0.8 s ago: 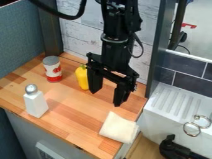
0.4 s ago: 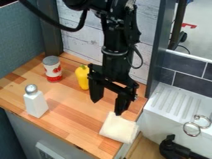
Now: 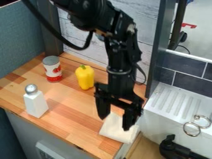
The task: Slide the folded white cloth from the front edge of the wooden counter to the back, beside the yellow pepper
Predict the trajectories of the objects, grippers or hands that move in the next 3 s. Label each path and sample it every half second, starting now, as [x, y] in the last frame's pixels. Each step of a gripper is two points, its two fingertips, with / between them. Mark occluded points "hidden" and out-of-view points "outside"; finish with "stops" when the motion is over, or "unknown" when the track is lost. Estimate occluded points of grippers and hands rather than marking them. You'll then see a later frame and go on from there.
folded white cloth: [119, 128] [118, 129] [113, 121] [113, 101] [116, 87] [112, 90] [111, 91]
black robot gripper: [104, 118]/[127, 129] [108, 129]/[131, 138] [107, 128]/[129, 134] [107, 107]/[126, 112] [111, 93]/[128, 99] [102, 86]/[121, 93] [86, 83]/[106, 95]

